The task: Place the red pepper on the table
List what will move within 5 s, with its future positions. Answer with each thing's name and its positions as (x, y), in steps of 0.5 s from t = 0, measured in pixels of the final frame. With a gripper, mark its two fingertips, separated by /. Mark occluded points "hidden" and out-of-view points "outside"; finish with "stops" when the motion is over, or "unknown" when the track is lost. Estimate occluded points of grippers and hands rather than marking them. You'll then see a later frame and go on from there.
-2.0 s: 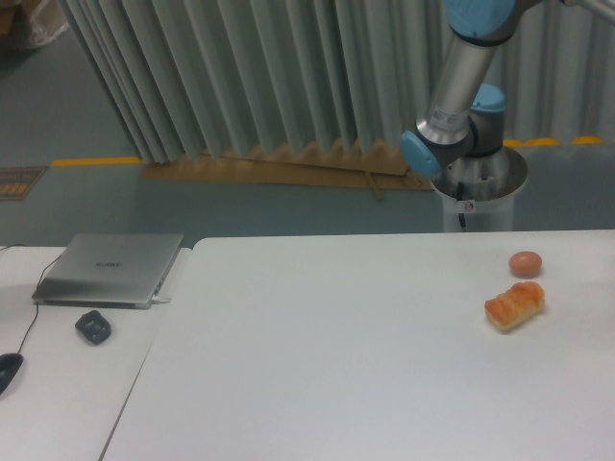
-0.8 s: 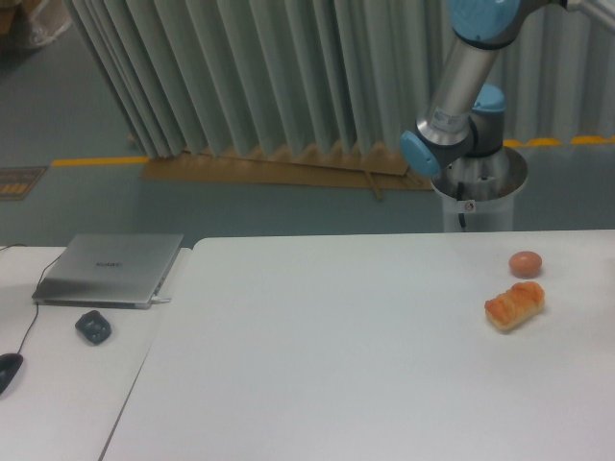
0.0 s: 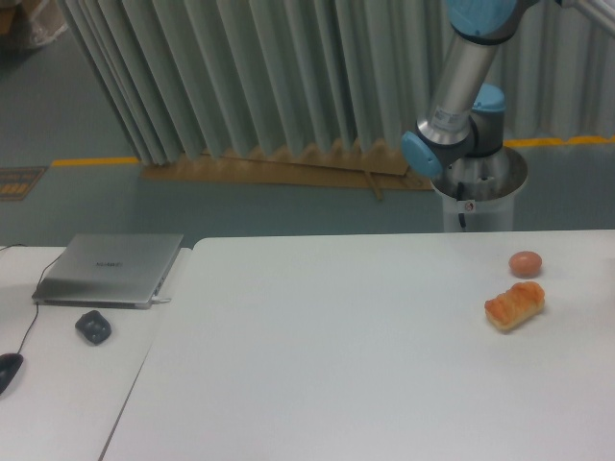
red bell pepper: hidden hidden hidden hidden hidden hidden (598, 287) (567, 324) (565, 350) (571, 365) (576, 368)
gripper: outside outside outside outside outside outside (612, 289)/(599, 279) (573, 329)/(560, 320) (575, 351)/(562, 341) (581, 364)/(568, 354) (604, 369)/(554, 337)

